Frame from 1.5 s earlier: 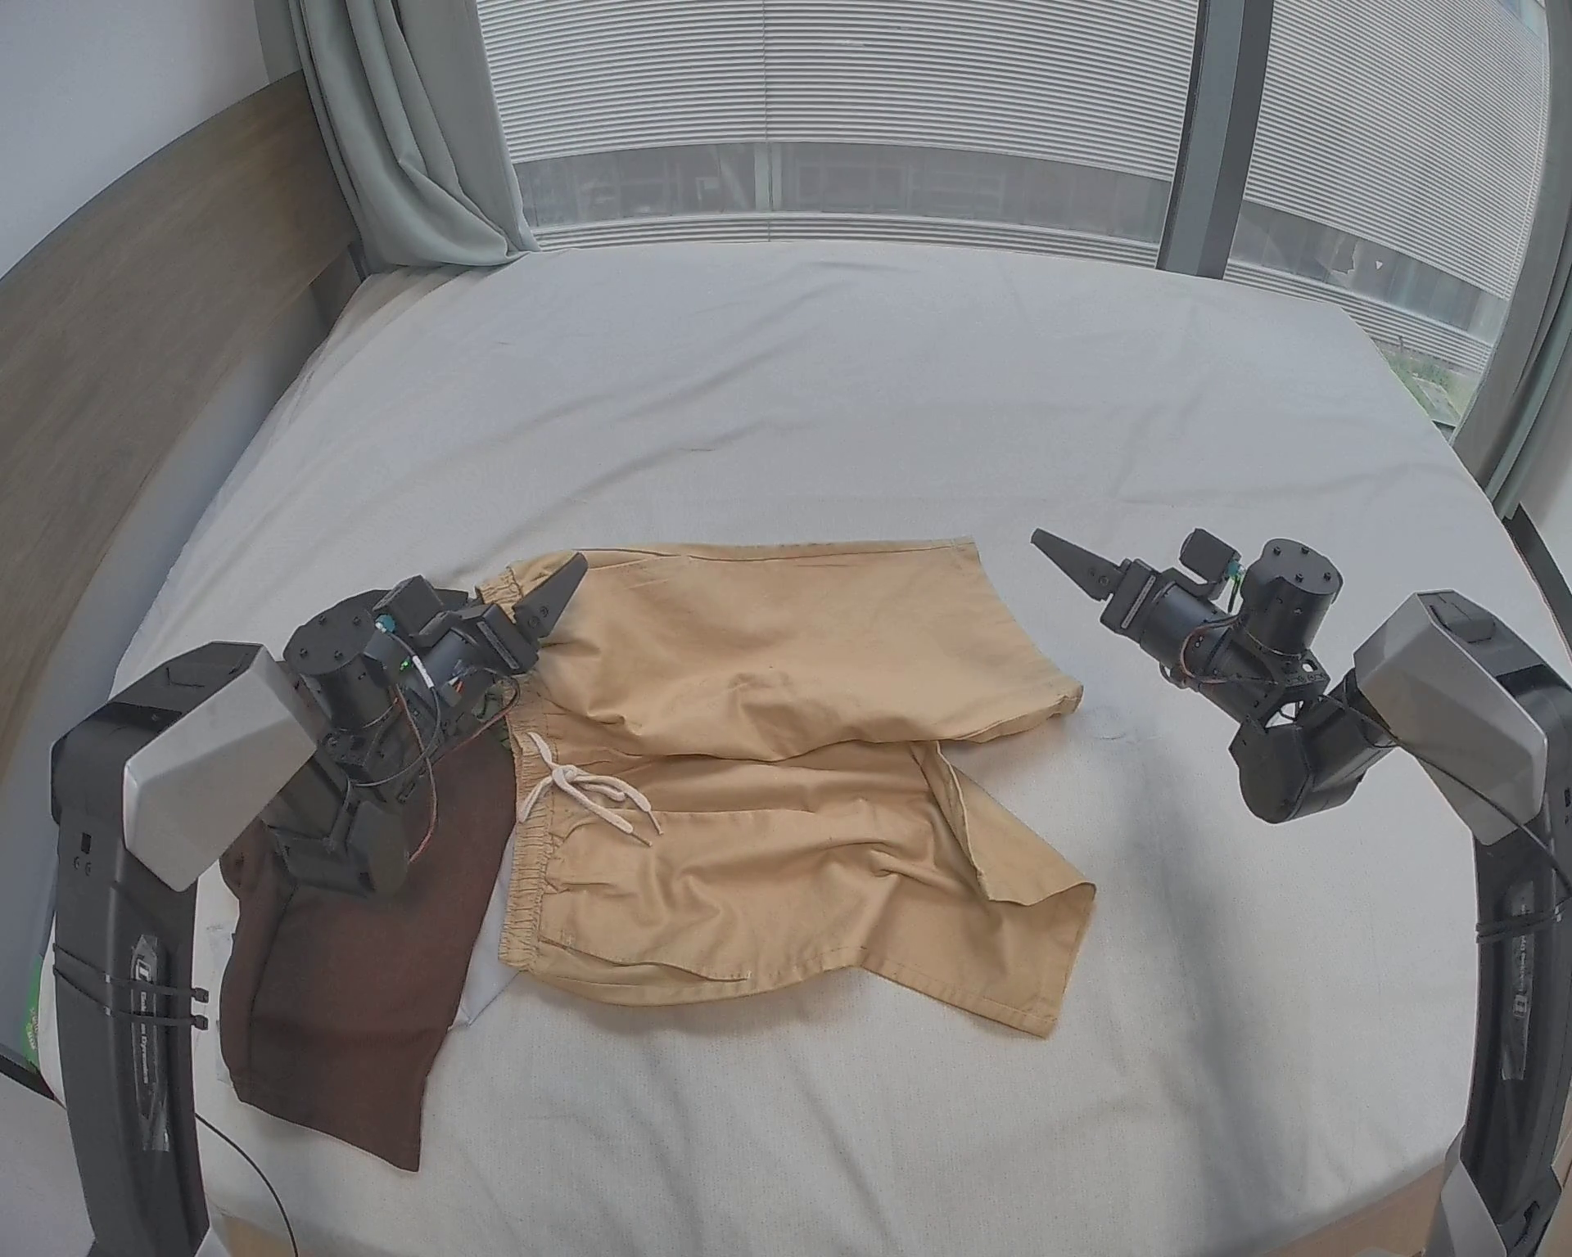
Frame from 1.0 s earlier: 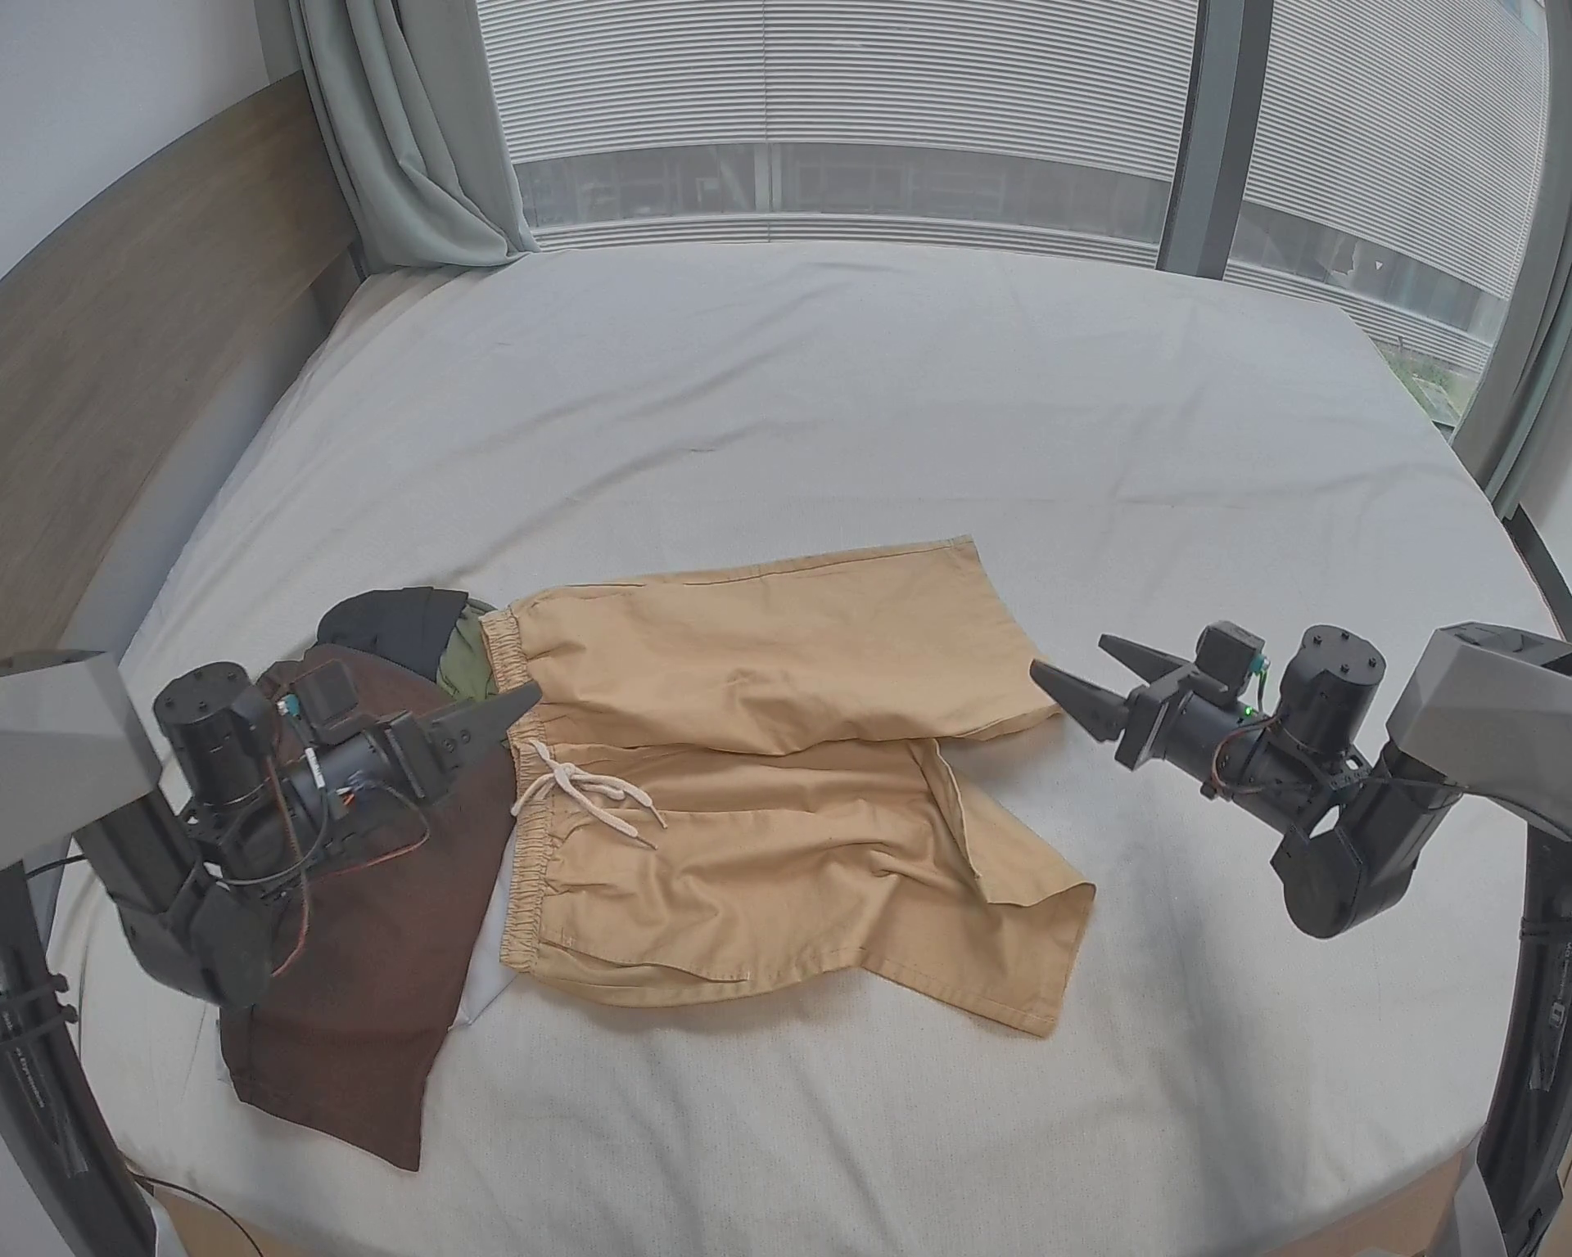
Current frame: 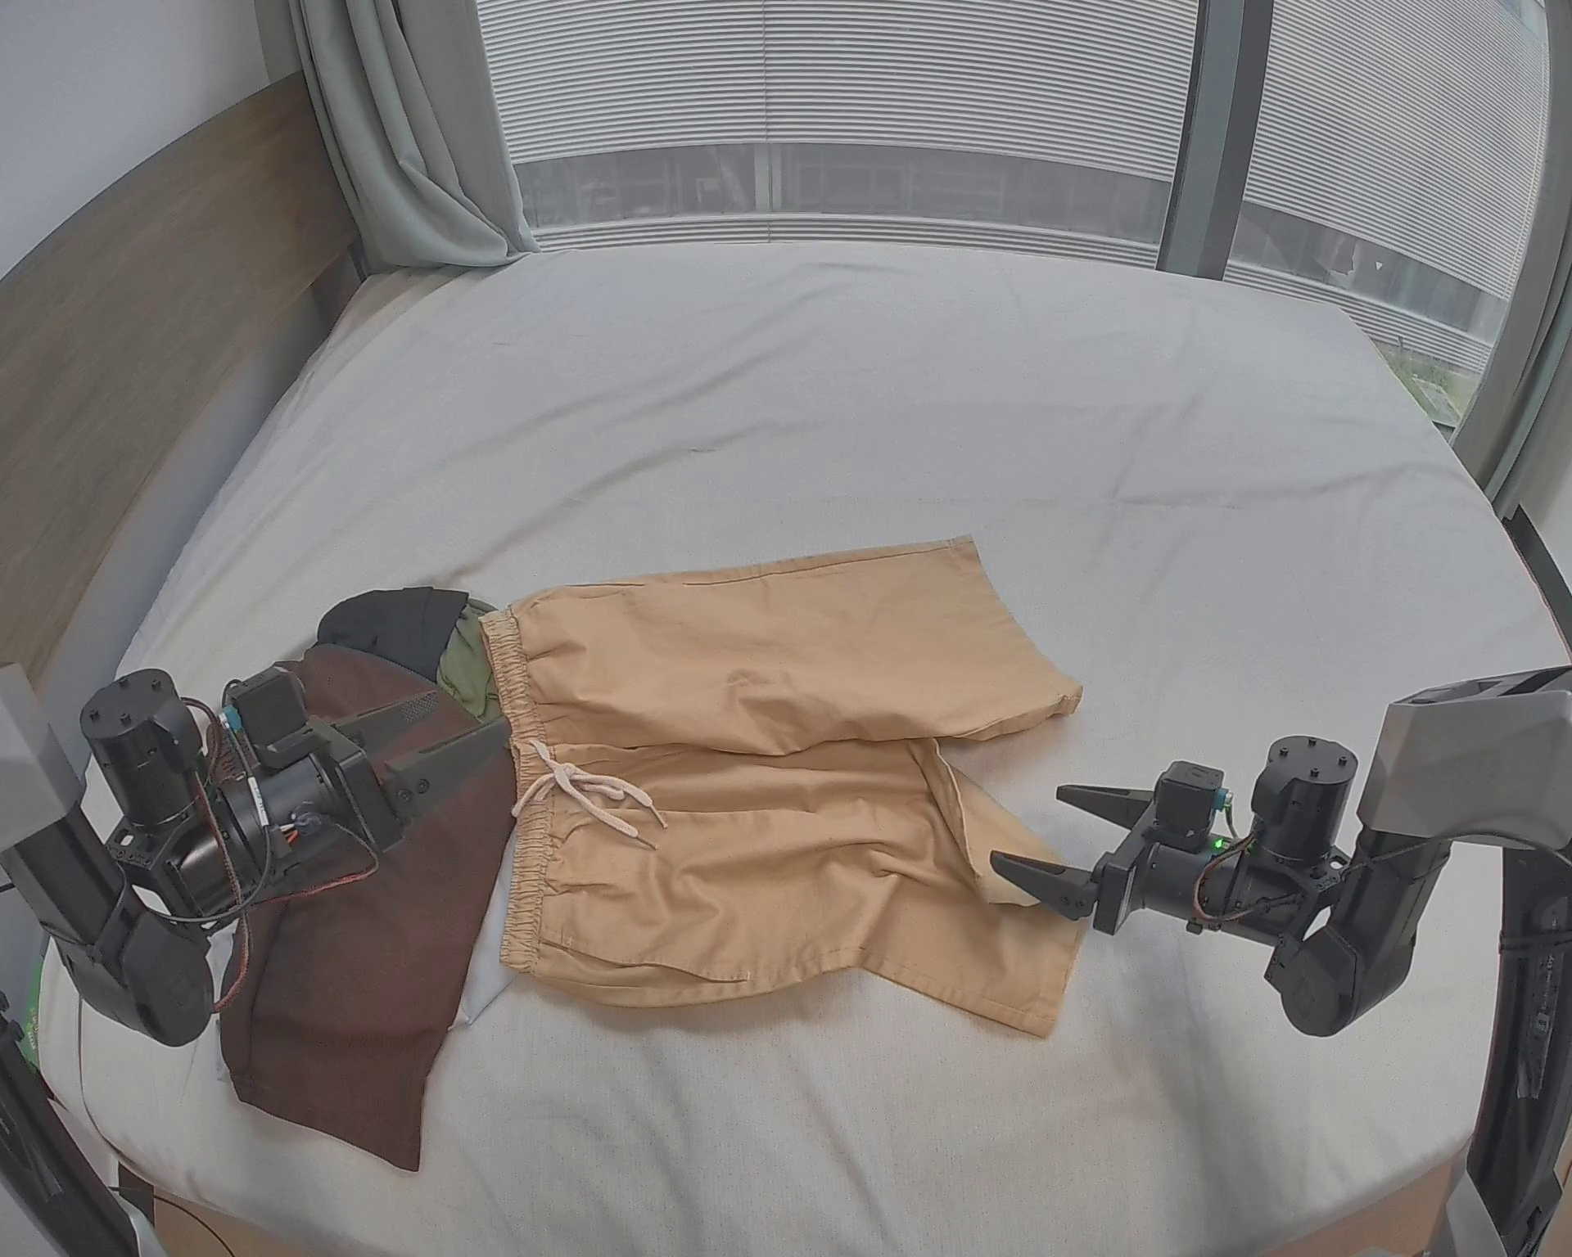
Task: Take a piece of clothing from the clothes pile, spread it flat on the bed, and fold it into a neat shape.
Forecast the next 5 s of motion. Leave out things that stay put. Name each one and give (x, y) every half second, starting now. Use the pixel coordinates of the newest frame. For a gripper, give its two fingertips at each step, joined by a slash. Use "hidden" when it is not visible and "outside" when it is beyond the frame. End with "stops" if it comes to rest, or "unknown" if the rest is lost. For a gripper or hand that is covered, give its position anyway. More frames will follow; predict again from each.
robot's left gripper: (438, 703)/(505, 729) (444, 710)/(511, 736) (464, 729)/(531, 759) (476, 732)/(542, 766) (476, 729)/(542, 763) (478, 730)/(544, 763) (479, 732)/(545, 766) (480, 729)/(547, 762) (478, 735)/(544, 768) (478, 747)/(544, 780) (476, 749)/(542, 781)
robot's right gripper: (995, 851)/(1061, 789) (960, 888)/(1024, 823) (941, 899)/(1004, 835) (985, 855)/(990, 851) (1042, 790)/(1047, 786) (1068, 755)/(1073, 751) (1078, 746)/(1083, 743) (1058, 756)/(1092, 734) (1059, 742)/(1123, 697) (1026, 759)/(1089, 699) (994, 783)/(1057, 708)

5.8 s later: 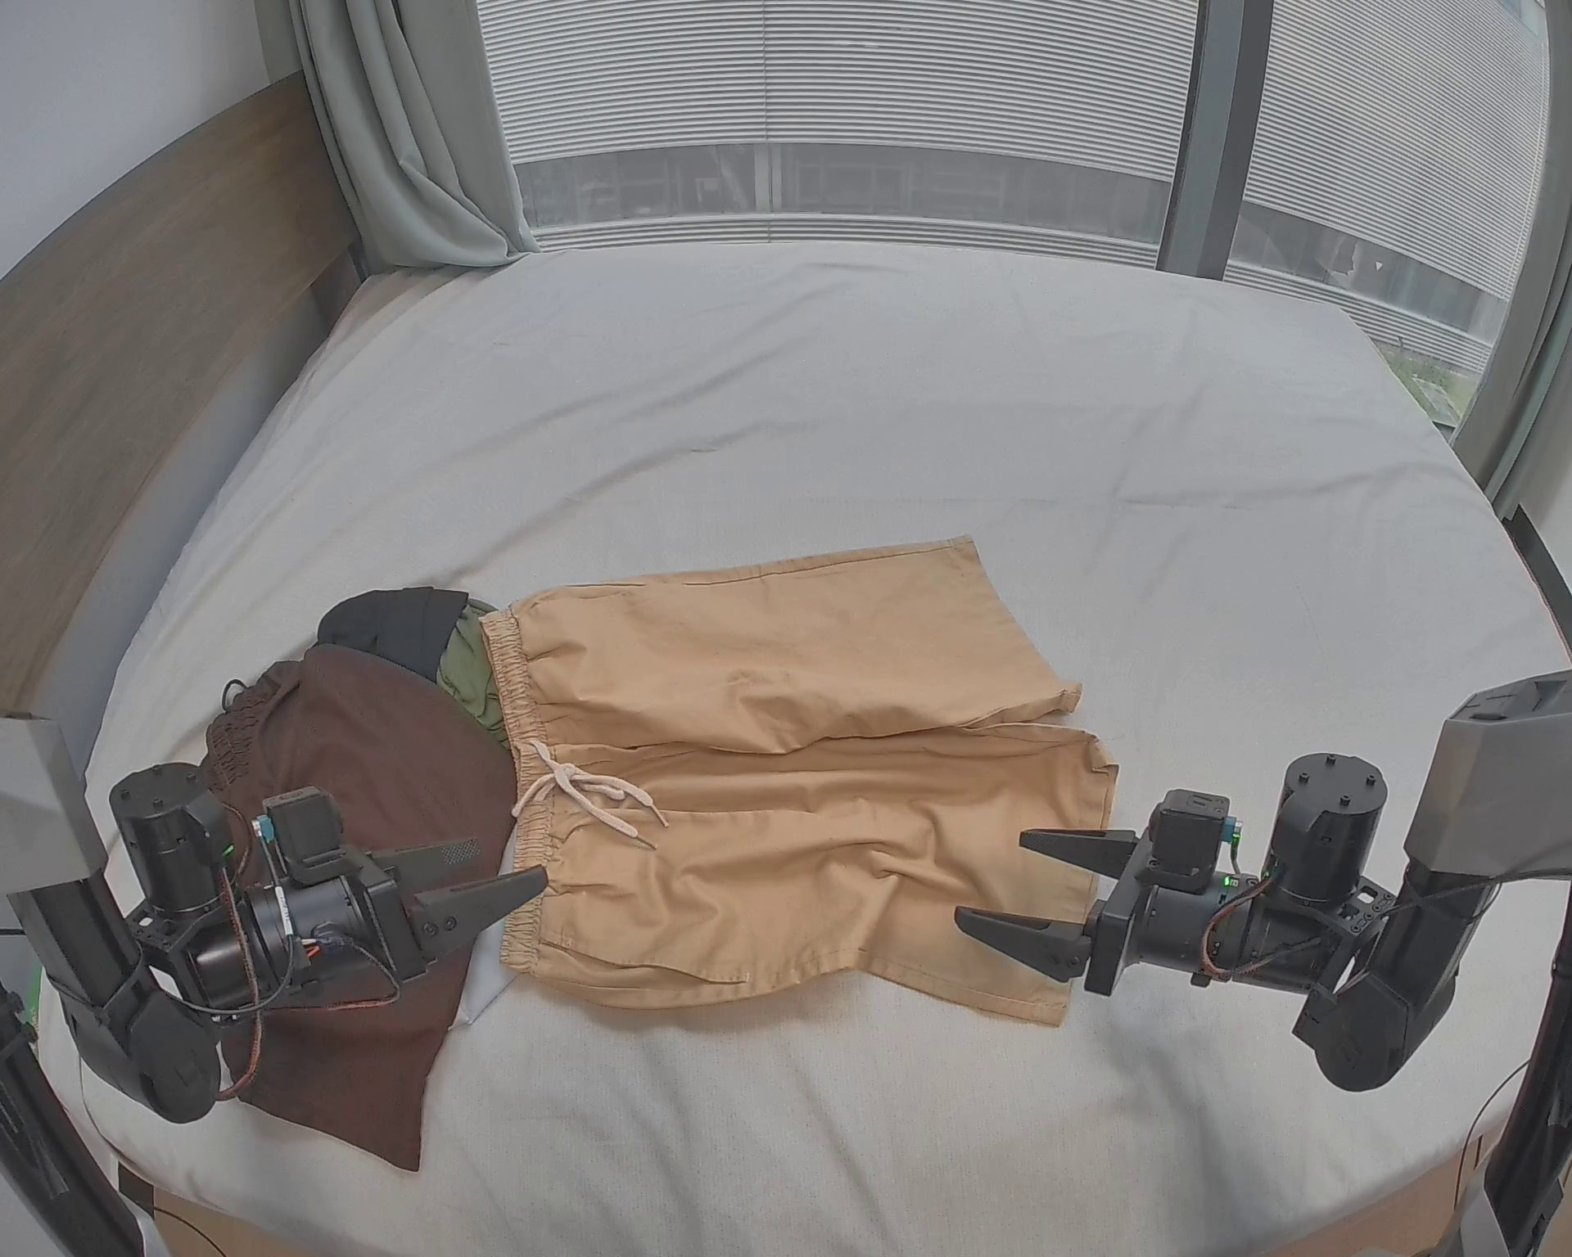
robot's left gripper: (480, 848)/(542, 879) (480, 909)/(542, 928) (479, 936)/(539, 944) (494, 944)/(554, 950) (515, 954)/(577, 949) (535, 948)/(572, 943) (551, 948)/(556, 947) stops
robot's right gripper: (960, 908)/(1024, 834) (955, 897)/(1031, 837) (951, 885)/(1027, 825) (952, 877)/(1028, 816) (948, 884)/(1025, 824) (946, 887)/(1022, 826) (976, 941)/(1050, 883) (1019, 978)/(1093, 935) (1024, 1014)/(1094, 978) (1007, 1020)/(1073, 993) (994, 1012)/(1058, 991)

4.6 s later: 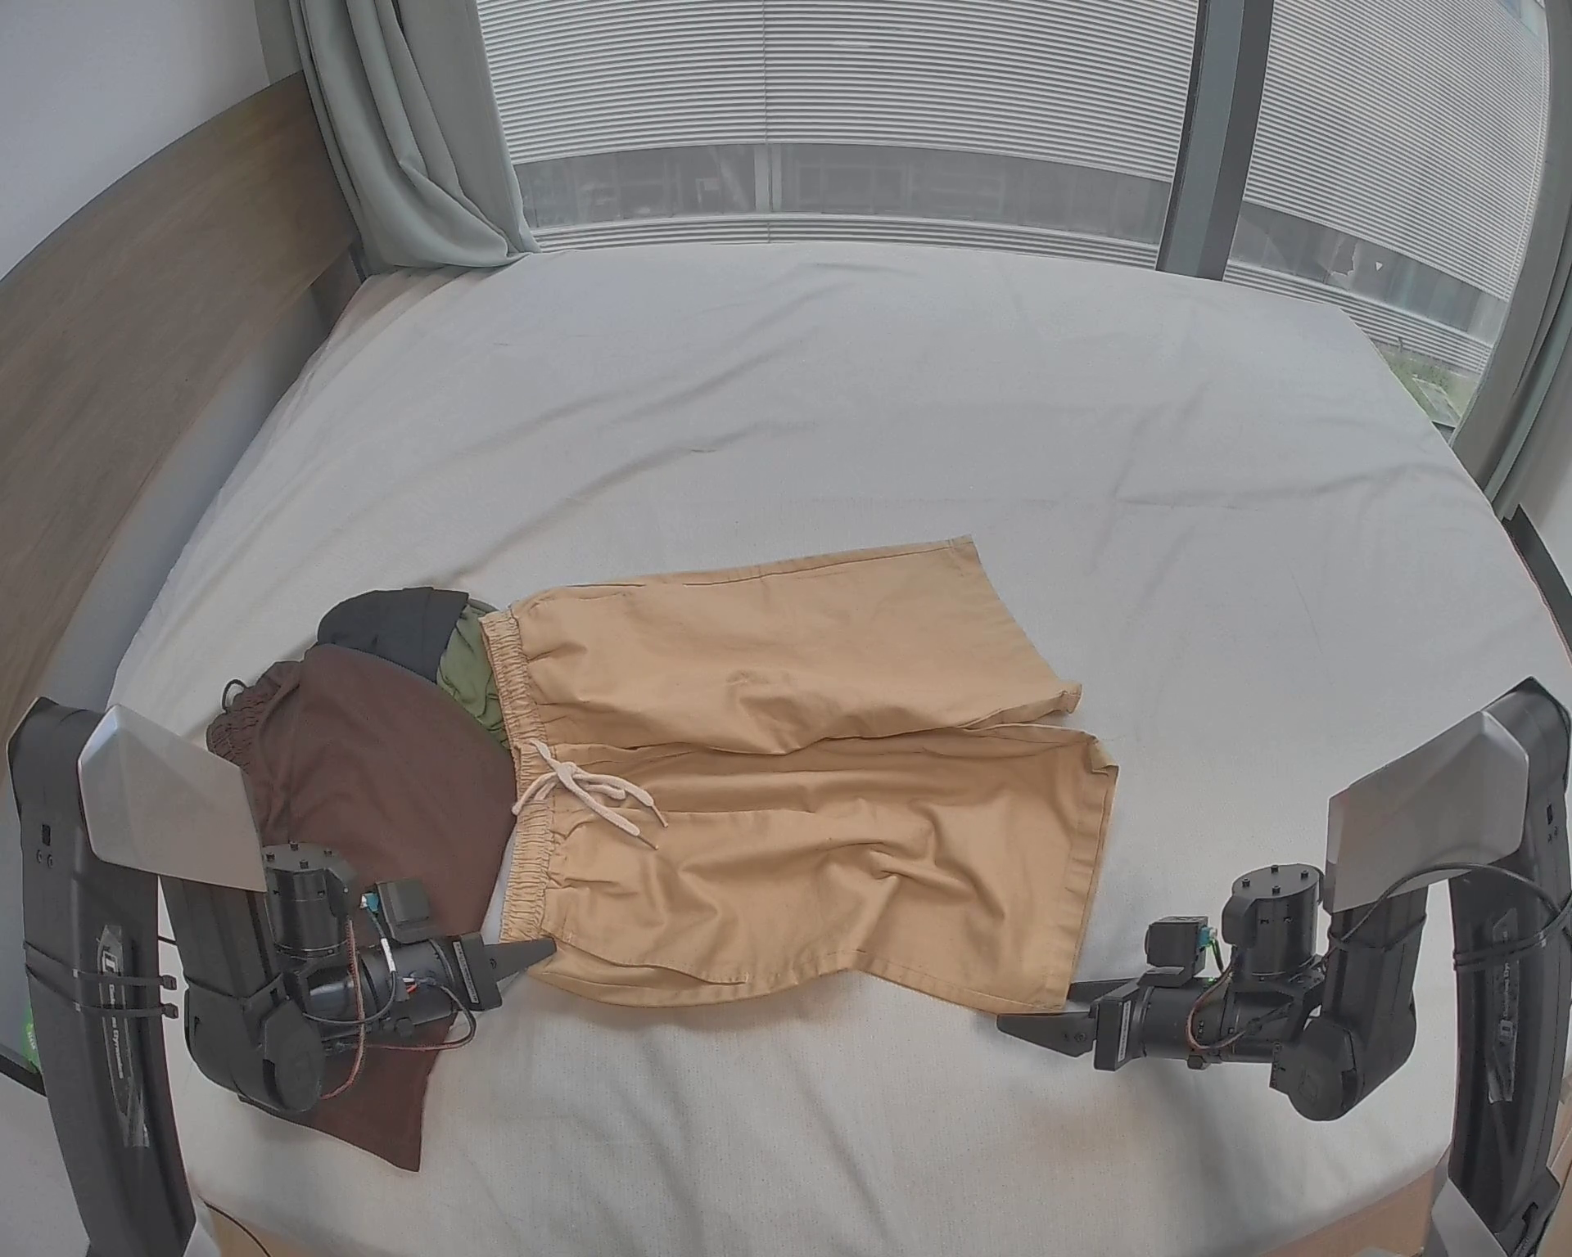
tan drawstring shorts: (789, 776) (789, 776) (789, 776) (794, 788) (796, 818) (796, 833) (793, 847) (792, 853) (787, 846) (781, 830) (783, 819)
robot's left gripper: (549, 948)/(553, 948) (548, 948)/(553, 948) (549, 952)/(554, 951) (541, 966)/(545, 966) (523, 1004)/(528, 1005) (520, 1028)/(525, 1029) (516, 1068)/(521, 1069) (519, 1075)/(524, 1076) (526, 1015)/(530, 1017) (537, 966)/(541, 968) (532, 937)/(536, 938)
robot's right gripper: (1002, 1016)/(1068, 988) (995, 1010)/(1057, 990) (1028, 991)/(1032, 989) (1051, 1002)/(1055, 1001) (1071, 1047)/(1075, 1044) (1085, 1057)/(1089, 1054) (1087, 1063)/(1091, 1059) (1092, 1064)/(1096, 1061) (1084, 994)/(1087, 990) (1087, 935)/(1091, 931) (1097, 909)/(1100, 906)

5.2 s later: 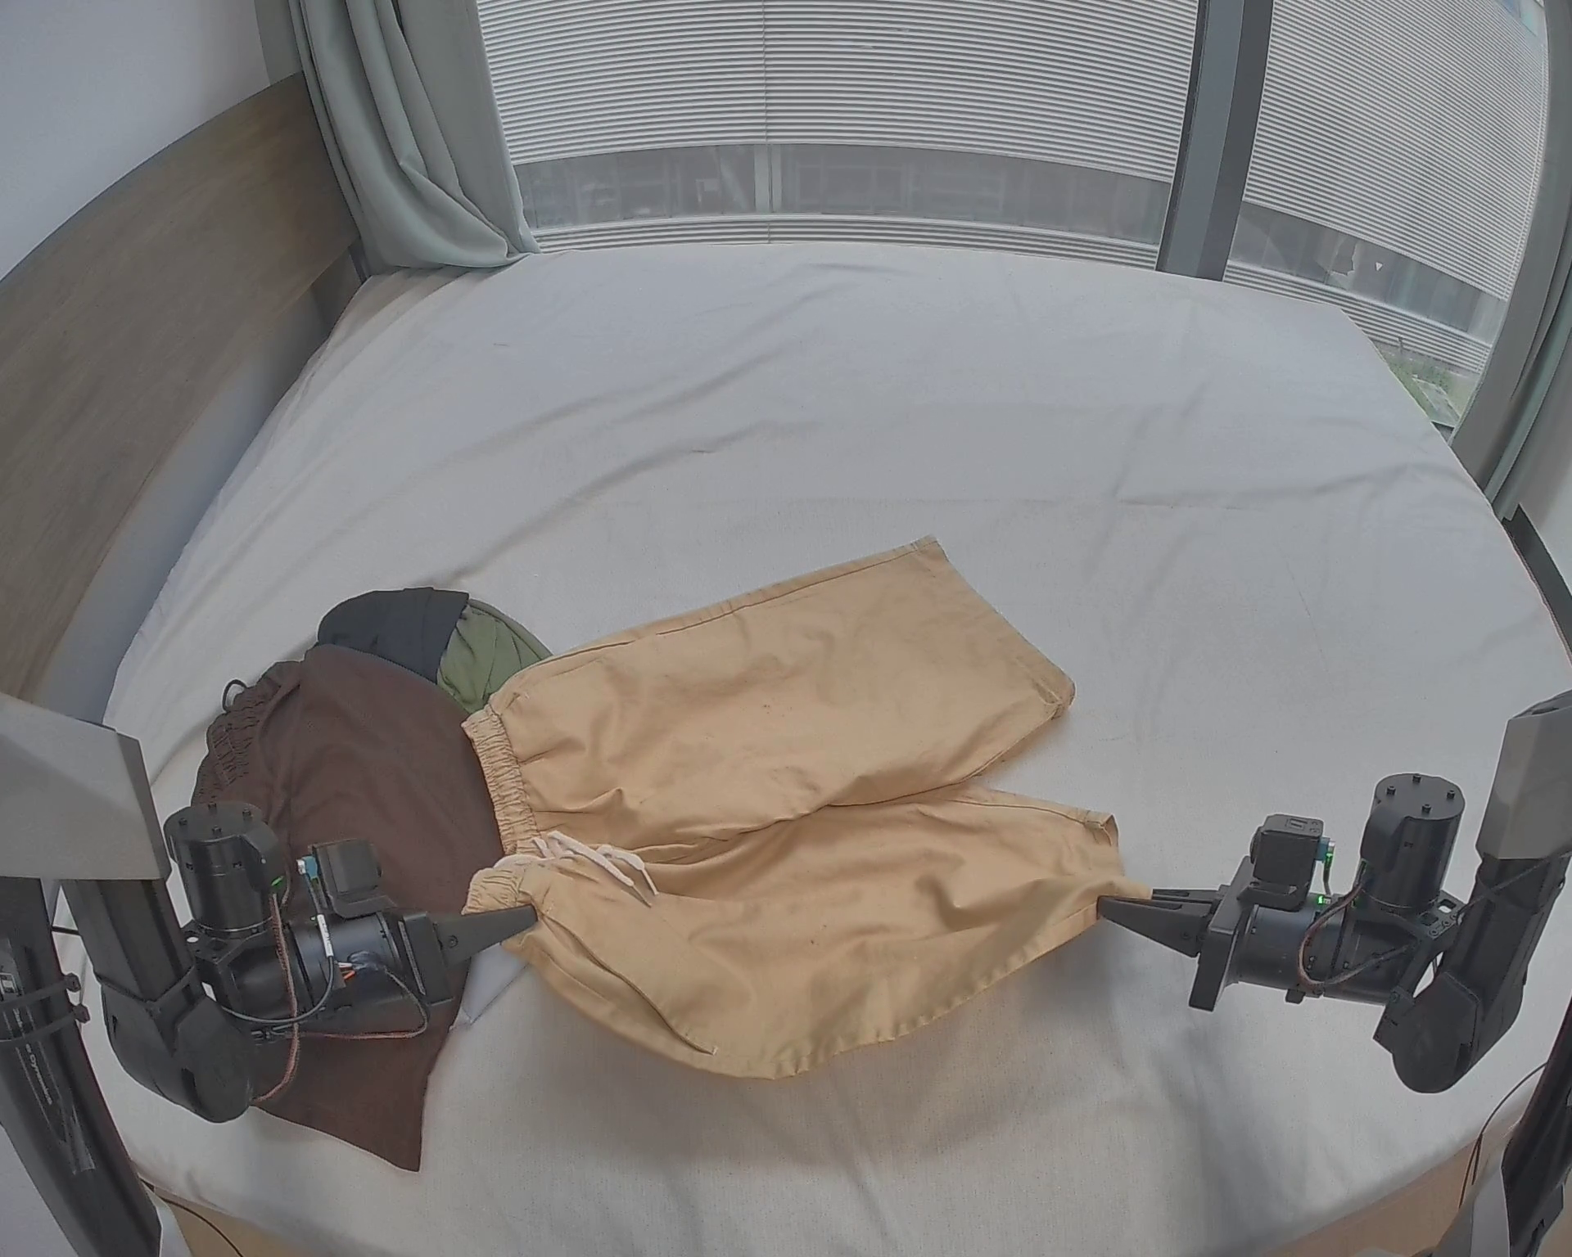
tan drawstring shorts: (783, 813) (789, 795) (789, 773) (789, 764) (792, 751) (796, 739) (799, 730) (800, 726) (801, 722) (793, 710) (789, 713)
robot's left gripper: (529, 917)/(533, 917) (522, 876)/(526, 875) (512, 839)/(517, 838) (509, 825)/(514, 824) (505, 818)/(509, 817) (499, 805)/(503, 804) (494, 794)/(498, 793) (493, 786)/(497, 785) (489, 771)/(493, 769) (481, 747)/(485, 744) (485, 742)/(489, 739)
robot's right gripper: (1102, 899)/(1105, 895) (1122, 873)/(1125, 869) (1136, 852)/(1139, 848) (1137, 828)/(1140, 824) (1140, 801)/(1142, 797) (1136, 730)/(1138, 727) (1121, 685)/(1124, 682) (1082, 614)/(1084, 612) (1047, 547)/(1050, 546) (1016, 517)/(1019, 517) (990, 502)/(993, 502)

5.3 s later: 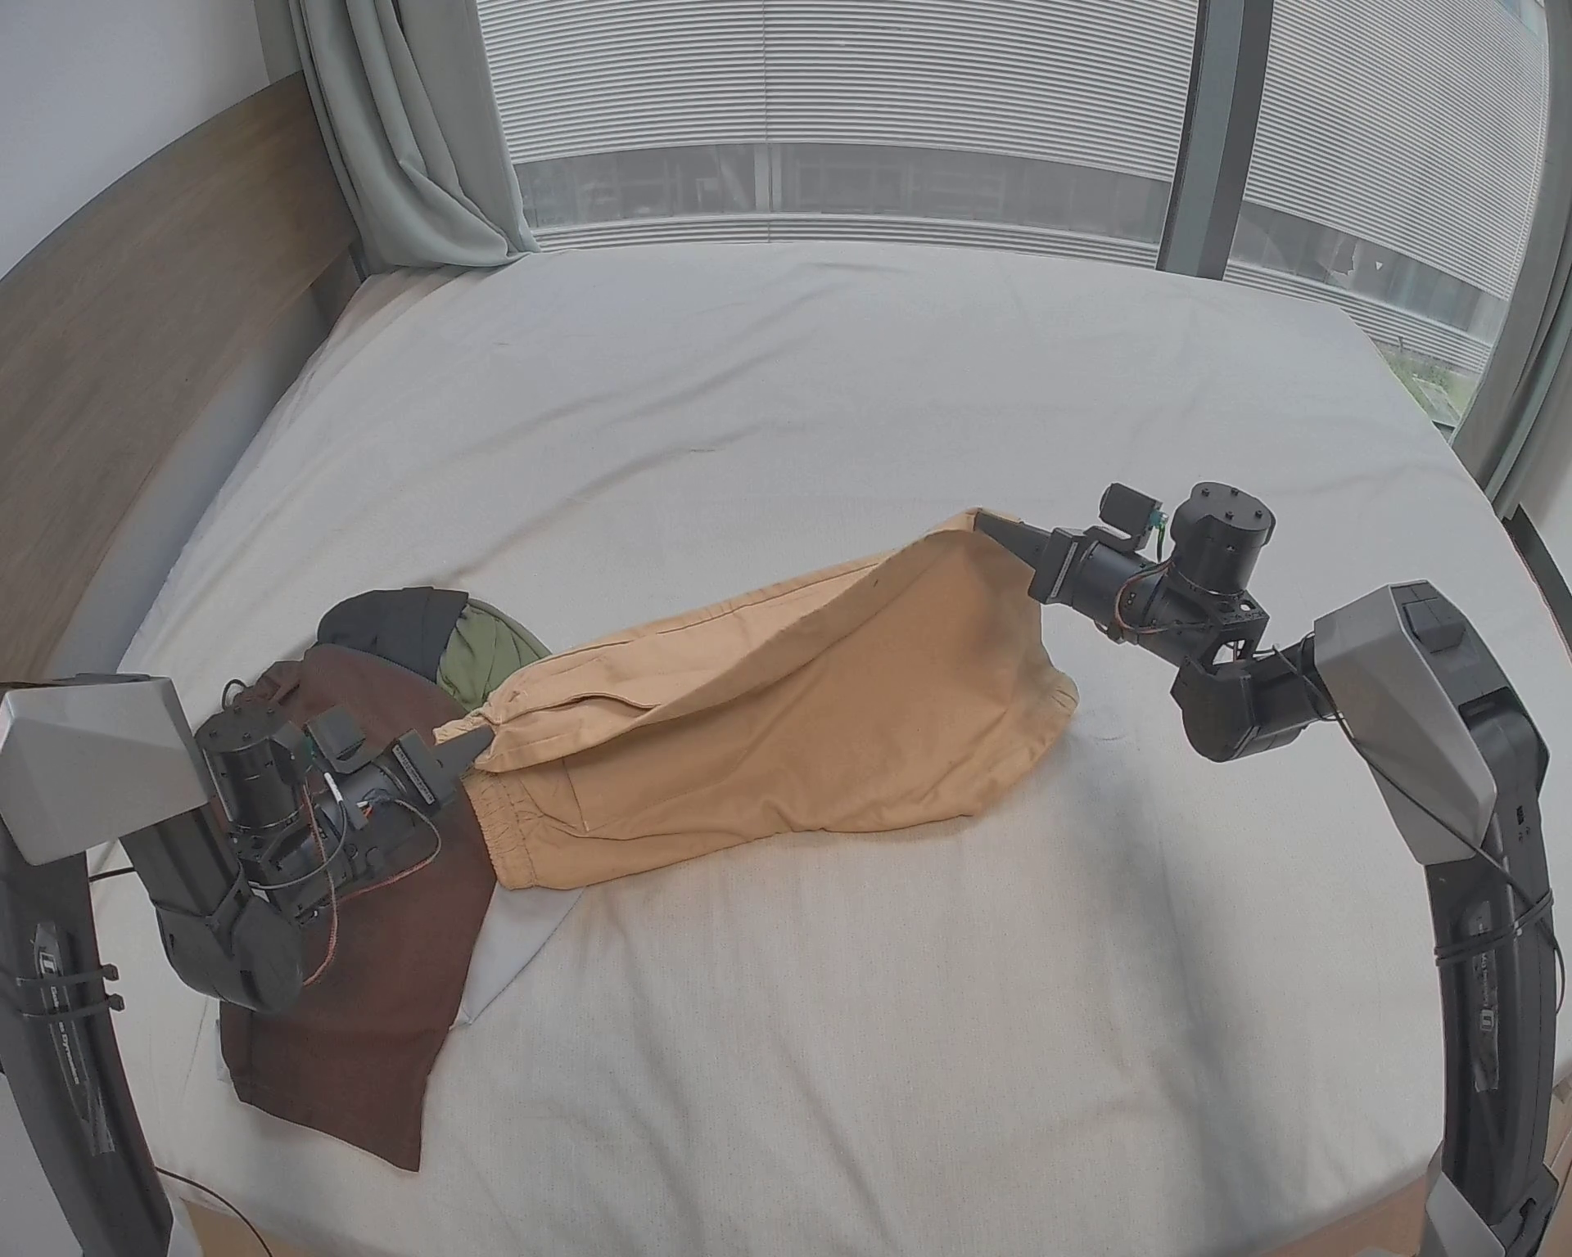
robot's left gripper: (487, 740)/(491, 737) (492, 747)/(501, 740) (458, 745)/(508, 698) (452, 732)/(502, 684) (440, 698)/(489, 647) (433, 682)/(487, 636) (419, 669)/(504, 685) (417, 690)/(503, 728) (419, 700)/(505, 737) stops
robot's right gripper: (982, 516)/(985, 517) (975, 532)/(982, 533) (943, 527)/(997, 538) (934, 530)/(991, 540) (932, 592)/(993, 603) (953, 652)/(1013, 666) (950, 694)/(1012, 709) (948, 747)/(1011, 763) (940, 785)/(1005, 801) (898, 789)/(964, 809) (854, 763)/(918, 793)

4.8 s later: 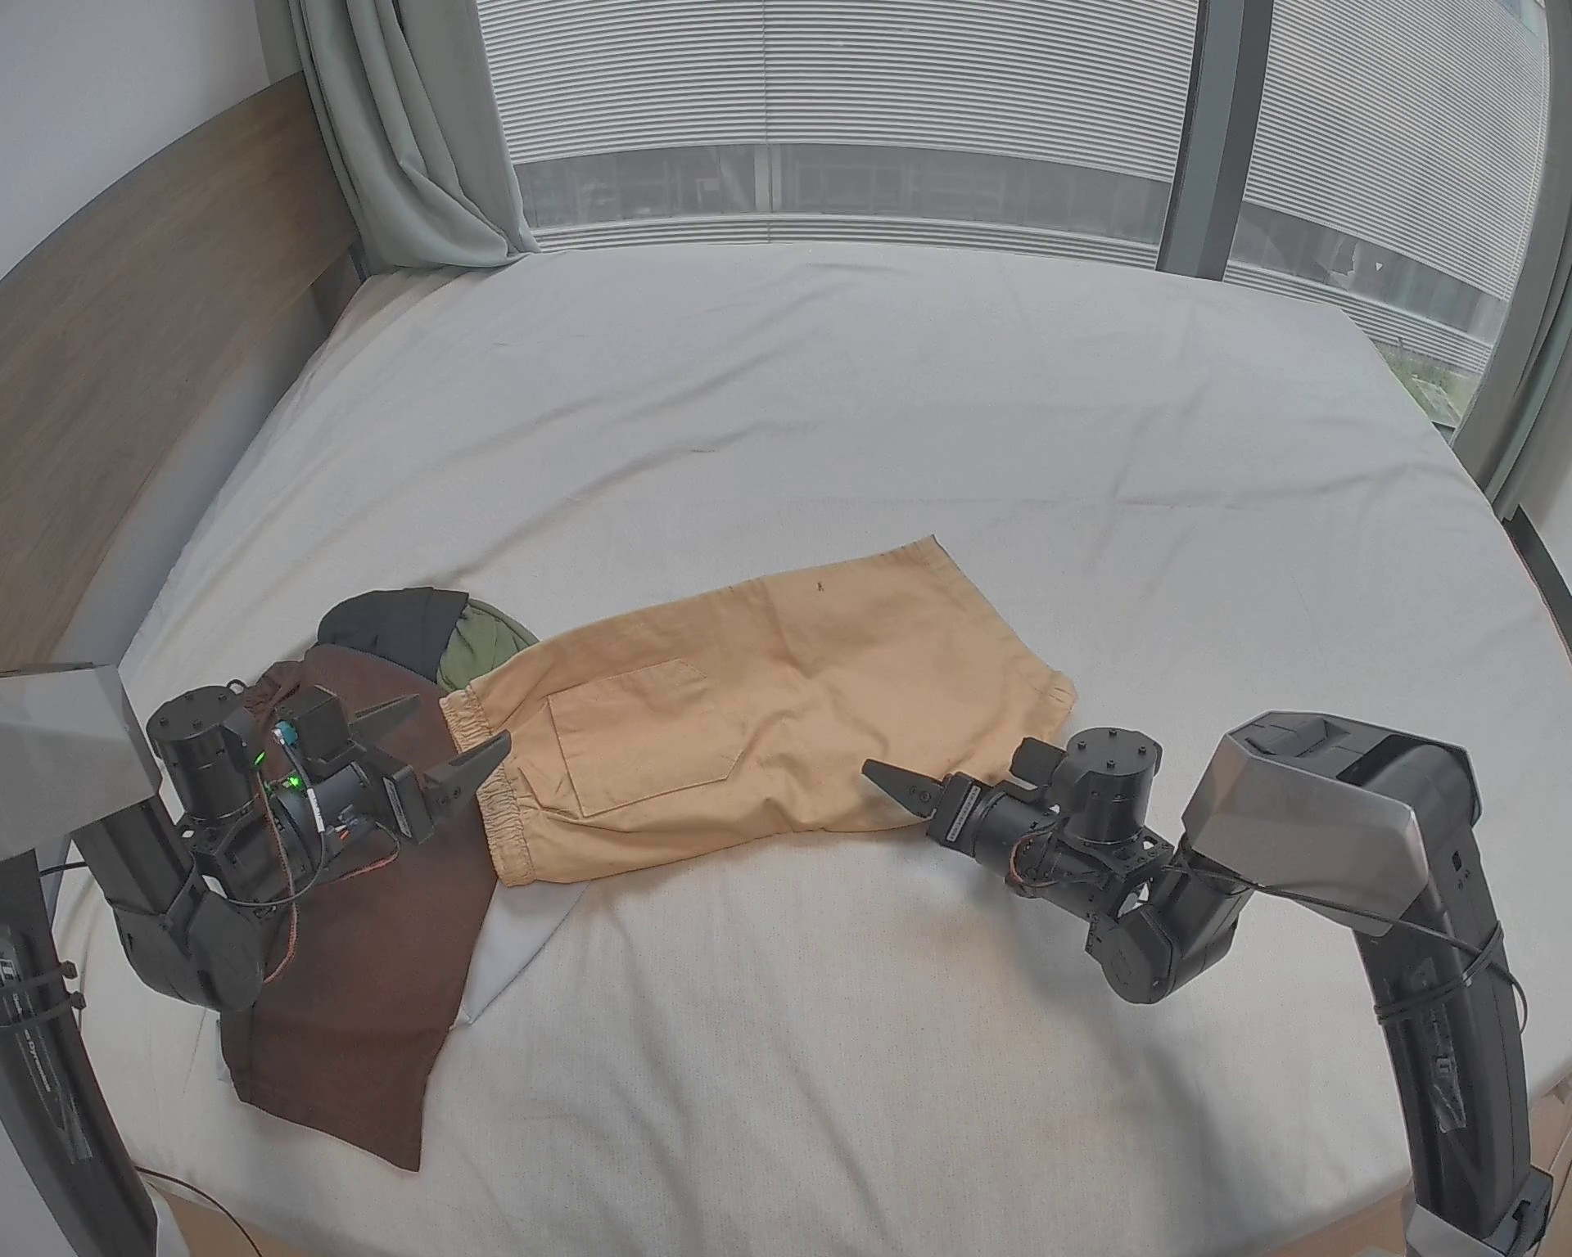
tan drawstring shorts: (769, 717) (771, 720) (774, 723) (776, 727) (816, 787) (860, 857) (875, 879) stops
robot's left gripper: (421, 705)/(507, 742) (425, 707)/(511, 743) (437, 714)/(520, 751) (455, 713)/(536, 746) (459, 726)/(540, 760) (460, 723)/(542, 758) (467, 729)/(546, 768) (474, 729)/(553, 769) (476, 728)/(555, 768) (491, 748)/(569, 790) (501, 763)/(579, 805)
robot's right gripper: (870, 764)/(936, 791) (843, 756)/(905, 787) (876, 776)/(880, 778) (888, 794)/(892, 796) (928, 849)/(933, 850) (995, 942)/(1001, 943) (1013, 971)/(1019, 971) (974, 1003)/(1054, 999) (947, 1069)/(1028, 1038) (978, 913)/(1051, 885) (1019, 821)/(1087, 804)

